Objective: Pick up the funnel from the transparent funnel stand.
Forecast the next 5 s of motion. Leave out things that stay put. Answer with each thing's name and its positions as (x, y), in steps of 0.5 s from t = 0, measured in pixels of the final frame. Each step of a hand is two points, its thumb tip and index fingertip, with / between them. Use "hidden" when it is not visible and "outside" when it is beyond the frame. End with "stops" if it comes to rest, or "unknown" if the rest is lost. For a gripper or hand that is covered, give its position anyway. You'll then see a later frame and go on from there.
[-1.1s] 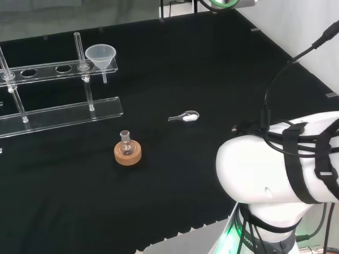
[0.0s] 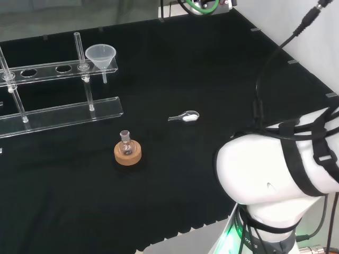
white robot hand: outside outside (106, 15)/(125, 0) (91, 22)/(109, 0) (79, 26)/(96, 0) (73, 34)/(88, 1) (80, 36)/(93, 2) (79, 44)/(92, 10) (77, 53)/(91, 19) (78, 57)/(91, 24) (79, 61)/(92, 29)

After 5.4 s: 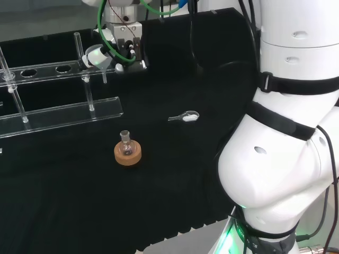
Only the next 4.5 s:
translucent plastic funnel: (101, 58) (101, 58) (101, 58) (101, 58) (101, 58) (101, 57) (100, 55) (97, 50) (96, 42) (98, 34)
white robot hand: (79, 65)/(92, 33) (79, 67)/(90, 31) (81, 69)/(91, 35) (82, 68)/(95, 40) (82, 68)/(95, 42) (83, 67)/(96, 44) (81, 66)/(95, 42) (80, 63)/(94, 38) (81, 57)/(93, 30) (84, 50)/(94, 22)

